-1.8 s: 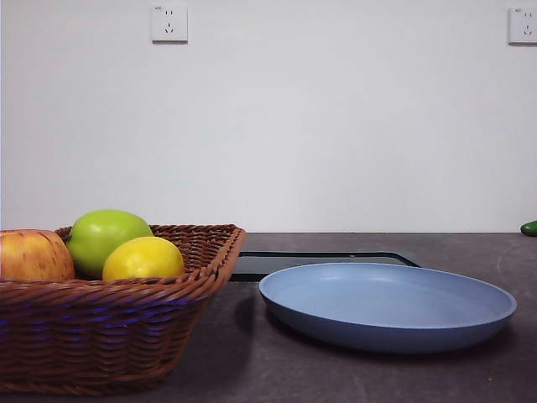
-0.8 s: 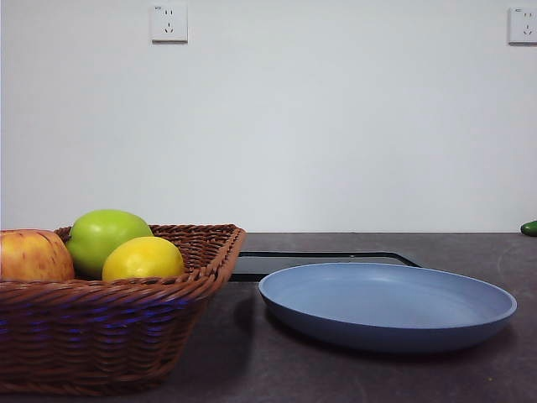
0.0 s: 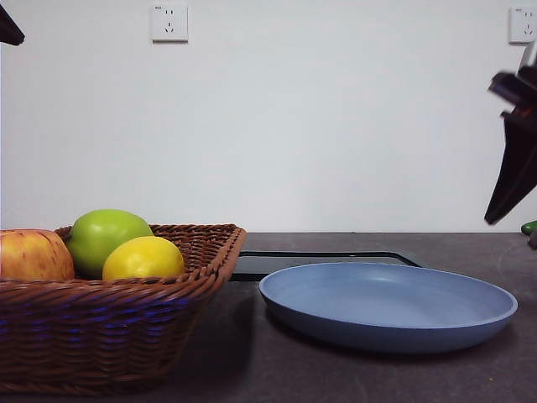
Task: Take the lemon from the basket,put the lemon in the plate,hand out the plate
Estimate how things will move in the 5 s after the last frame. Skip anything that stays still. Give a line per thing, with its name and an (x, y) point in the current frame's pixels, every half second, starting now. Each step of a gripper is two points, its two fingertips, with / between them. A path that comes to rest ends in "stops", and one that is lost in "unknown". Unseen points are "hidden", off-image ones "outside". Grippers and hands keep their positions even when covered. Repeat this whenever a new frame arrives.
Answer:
yellow lemon: (143, 269) (143, 269) (143, 269) (143, 269) (143, 269) (143, 269) (150, 252) (219, 152) (321, 107) (358, 154) (368, 168)
blue plate: (387, 306) (389, 306) (398, 282) (406, 179) (409, 123) (409, 123) (415, 131) (415, 168) (380, 187) (370, 189) (370, 194)
left gripper: (18, 44)/(23, 37) (19, 42)/(25, 35) (23, 41)/(28, 35) (45, 64)/(63, 52) (93, 157)/(163, 126) (117, 271)/(185, 270) (126, 252)/(186, 256) (195, 152)/(253, 148) (295, 112)/(356, 99) (320, 140)/(383, 127) (310, 118)/(368, 95)
right gripper: (488, 222)/(530, 245) (476, 295)/(510, 312) (492, 281)/(505, 286) (500, 181)/(513, 187) (502, 121)/(514, 128) (503, 122)/(514, 128) (508, 127)/(519, 134) (506, 159)/(516, 166) (470, 186)/(481, 191) (461, 186)/(472, 191) (457, 188)/(467, 192)

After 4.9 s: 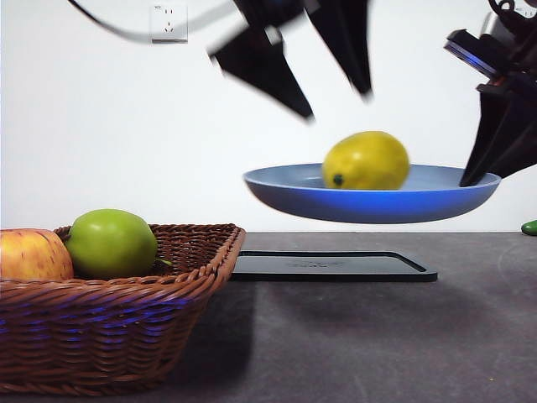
yellow lemon: (366, 164) (376, 183) (349, 225) (350, 241) stops
blue plate: (372, 192) (362, 201) (339, 237) (340, 252) stops
left gripper: (310, 118)/(368, 95) outside outside outside outside outside outside (58, 43)/(63, 34) (56, 44)/(61, 35) (51, 46)/(57, 37) outside
right gripper: (462, 186)/(473, 191) (437, 193)/(445, 197) (404, 231)/(410, 237) (397, 246)/(415, 256) (435, 133)/(454, 143) (420, 0)/(432, 15) outside (474, 5)/(477, 10) (471, 15)/(475, 23) stops

